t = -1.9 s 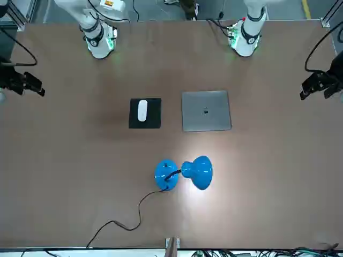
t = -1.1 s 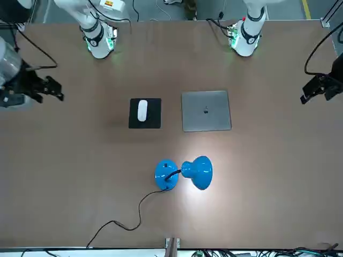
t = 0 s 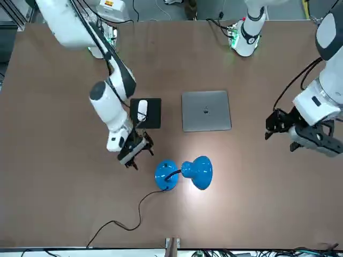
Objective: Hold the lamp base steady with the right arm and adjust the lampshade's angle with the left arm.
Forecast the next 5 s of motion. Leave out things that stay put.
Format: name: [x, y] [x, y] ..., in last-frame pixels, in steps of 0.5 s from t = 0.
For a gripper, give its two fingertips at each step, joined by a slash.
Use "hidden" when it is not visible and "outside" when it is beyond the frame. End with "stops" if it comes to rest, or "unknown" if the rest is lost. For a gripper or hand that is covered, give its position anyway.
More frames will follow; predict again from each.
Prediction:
left gripper: [153, 155]/[137, 170] [168, 158]/[154, 173] [172, 169]/[161, 183] [172, 178]/[165, 187] [171, 180]/[166, 187] stops
right gripper: [266, 139]/[292, 150] [255, 122]/[275, 144] [229, 121]/[239, 151] [215, 124]/[220, 154] [209, 132]/[213, 162] [203, 138]/[206, 167] [196, 144]/[198, 172] [195, 150]/[195, 177] [194, 154]/[194, 182] [192, 155]/[192, 183] [191, 154]/[191, 182]

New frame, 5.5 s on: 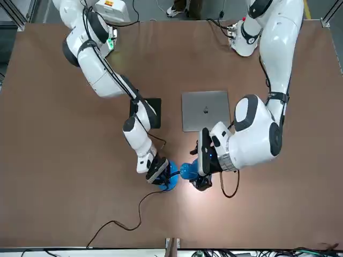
blue lampshade: [197, 173] [197, 172] [197, 172] [197, 172] [197, 171] [196, 169] [196, 167] [196, 166] [196, 165] stops
right gripper: [190, 153]/[190, 181] [190, 152]/[190, 180] [190, 152]/[190, 181] [190, 153]/[189, 181] [187, 152]/[186, 180] [185, 154]/[185, 177] [186, 156]/[185, 174] [186, 157]/[186, 173] [186, 157]/[187, 173] [186, 156]/[187, 172] [186, 157]/[190, 172]

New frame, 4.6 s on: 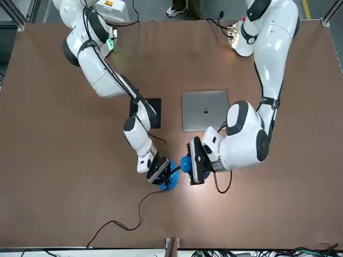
blue lampshade: [196, 164] [197, 162] [197, 160] [196, 159] [196, 158] [196, 156] [195, 155] [194, 154] [190, 152] stops
right gripper: [186, 156]/[188, 172] [186, 157]/[191, 172] [185, 157]/[192, 172] [184, 158]/[192, 171] [183, 158]/[193, 170] [182, 159]/[193, 169] [182, 159]/[193, 168] [180, 157]/[194, 168] [175, 148]/[193, 169] [180, 142]/[189, 168] [203, 121]/[218, 141]

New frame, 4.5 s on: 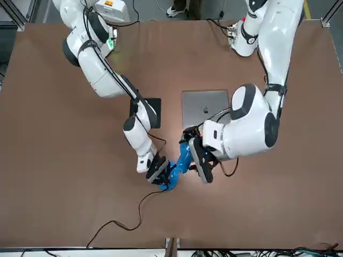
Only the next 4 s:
left gripper: [170, 182]/[167, 186] [170, 182]/[166, 187] [171, 182]/[166, 187] [171, 181]/[165, 188] [174, 177]/[162, 190] [166, 160]/[152, 174] [136, 132]/[119, 141] [87, 107]/[66, 108] [55, 103]/[34, 99]
right gripper: [180, 142]/[189, 168] [203, 121]/[218, 141] [227, 100]/[246, 114] [250, 85]/[273, 92] [273, 93]/[295, 94] [289, 98]/[312, 97] [292, 104]/[316, 103] [294, 104]/[318, 102] [297, 103]/[321, 101]

